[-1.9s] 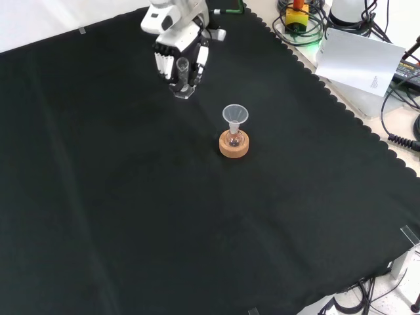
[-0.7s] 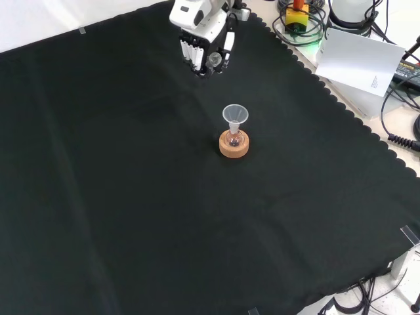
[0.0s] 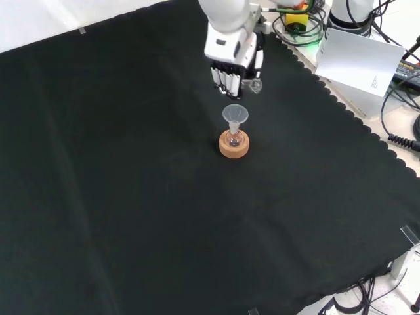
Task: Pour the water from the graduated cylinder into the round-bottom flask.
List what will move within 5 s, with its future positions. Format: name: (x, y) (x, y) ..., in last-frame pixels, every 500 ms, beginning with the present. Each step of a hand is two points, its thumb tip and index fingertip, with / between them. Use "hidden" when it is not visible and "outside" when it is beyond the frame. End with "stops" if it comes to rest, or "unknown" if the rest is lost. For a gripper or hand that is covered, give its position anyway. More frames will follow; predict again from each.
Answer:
clear graduated cylinder: (240, 81) (227, 70) (223, 60) (220, 55) (223, 59) (226, 64) (228, 70) (229, 73) (228, 75) (228, 77) (229, 79)
five-fingered robot hand: (255, 78)/(238, 96) (242, 70)/(223, 83) (236, 60)/(217, 72) (233, 55)/(214, 67) (236, 60)/(217, 72) (239, 66)/(220, 78) (240, 70)/(221, 83) (240, 73)/(222, 86) (240, 75)/(221, 88) (239, 77)/(221, 90) (240, 78)/(222, 92)

